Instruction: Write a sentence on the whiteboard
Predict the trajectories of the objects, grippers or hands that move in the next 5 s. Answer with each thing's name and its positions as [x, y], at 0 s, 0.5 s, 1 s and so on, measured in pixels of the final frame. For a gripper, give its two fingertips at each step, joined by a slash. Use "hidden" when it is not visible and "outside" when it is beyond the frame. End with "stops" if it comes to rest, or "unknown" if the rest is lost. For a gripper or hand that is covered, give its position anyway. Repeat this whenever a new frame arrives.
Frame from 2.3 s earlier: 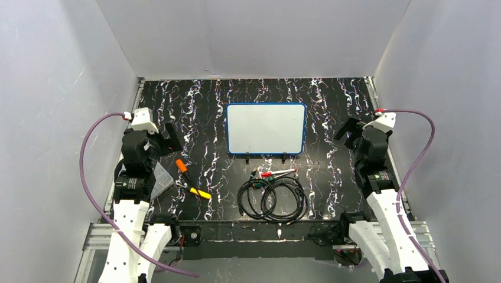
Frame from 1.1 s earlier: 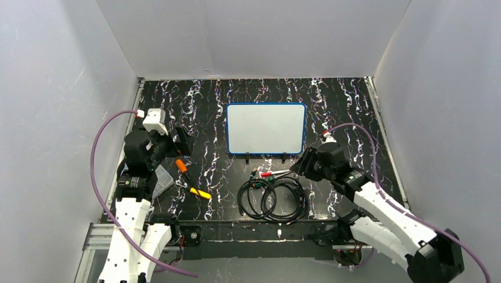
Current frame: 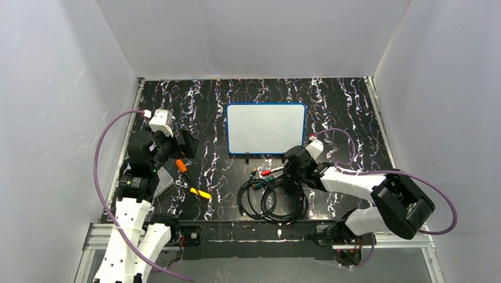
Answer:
white marker pen: [279, 169] [277, 165] [277, 165] [277, 165] [277, 165] [277, 165] [278, 164] [278, 164] [278, 164] [265, 162] [259, 171]
red marker cap: [266, 173] [264, 168] [264, 168] [264, 168] hidden hidden hidden hidden hidden [239, 169] [242, 178]
robot's left gripper: [176, 136]/[199, 138] [177, 136]/[201, 139] [228, 155]/[240, 168] [263, 173]/[270, 183] [266, 166]/[270, 171] [264, 167]/[266, 170] [265, 166]/[266, 169] [266, 168]/[267, 170] [263, 169]/[263, 170] [248, 171]/[248, 172] [241, 180]/[241, 181]
robot's right gripper: [286, 165]/[292, 168] [287, 163]/[293, 166] [286, 151]/[294, 154] [314, 139]/[324, 143] [310, 144]/[320, 148] [309, 146]/[320, 150] [309, 146]/[319, 150] [309, 146]/[320, 150] [309, 146]/[321, 149] [291, 150]/[304, 148] [275, 159]/[283, 155]

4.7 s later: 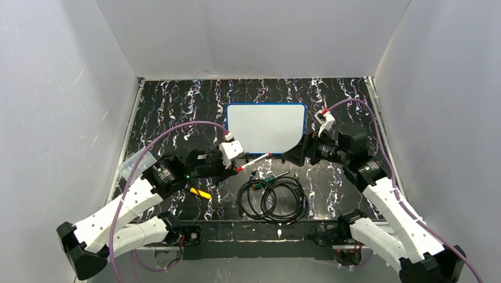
white marker pen: [254, 161] [261, 176] [261, 176] [260, 175] [259, 167] [261, 157] [261, 155] stops
red marker cap: [239, 169] [244, 182] [244, 182] [244, 181] [244, 170] [244, 157] stops
robot's left gripper: [238, 170]/[238, 171] [243, 183]/[243, 184] [243, 183]/[244, 184] [243, 182]/[243, 184] [235, 161]/[247, 175] [238, 152]/[246, 157] [244, 152]/[246, 153] [245, 152]/[245, 152] stops
robot's right gripper: [282, 155]/[293, 151] [271, 161]/[277, 159] [265, 173]/[266, 171] [264, 174]/[264, 174] [266, 166]/[266, 166] [267, 156]/[267, 156] [267, 155]/[267, 154] [267, 157]/[267, 156] [267, 156]/[266, 153] [268, 153]/[267, 150] [266, 151]/[266, 149]

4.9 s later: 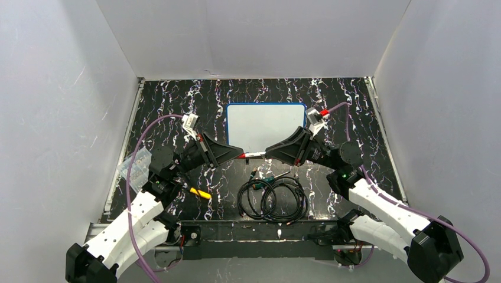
white marker pen: [258, 154] [258, 155] [259, 156] [277, 142] [285, 138] [279, 144] [269, 154] [270, 151] [267, 154] [266, 154] [263, 146]
red marker cap: [241, 156] hidden hidden hidden hidden hidden [224, 178] stops
robot's left gripper: [243, 150]/[243, 150] [245, 151]/[245, 151] [245, 153]/[245, 154] [223, 145]/[223, 145] [227, 173]/[229, 173] [224, 173]/[230, 173] [212, 160]/[229, 157] [218, 124]/[230, 124] [228, 113]/[234, 114] [231, 123]/[233, 124] [231, 128]/[234, 129]
robot's right gripper: [266, 151]/[266, 149] [266, 150]/[266, 150] [269, 151]/[269, 151] [290, 139]/[290, 139] [294, 136]/[294, 136] [284, 143]/[284, 142] [273, 150]/[273, 150] [273, 149]/[273, 149] [271, 151]/[271, 151] [271, 152]/[271, 152] [269, 145]/[269, 145]

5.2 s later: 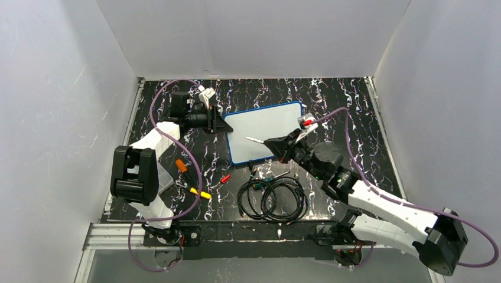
white marker pen: [262, 142] [252, 136] [245, 132] [242, 131] [243, 133] [245, 135] [246, 133] [245, 135] [246, 141] stops
robot's right gripper: [266, 140]/[266, 140] [251, 134]/[251, 134] [244, 128]/[244, 128] [243, 127]/[244, 127] [244, 129]/[244, 128] [247, 131]/[247, 131] [247, 128]/[248, 128] [246, 131]/[246, 130] [245, 137]/[245, 136] [246, 142]/[246, 142] [249, 137]/[249, 137]

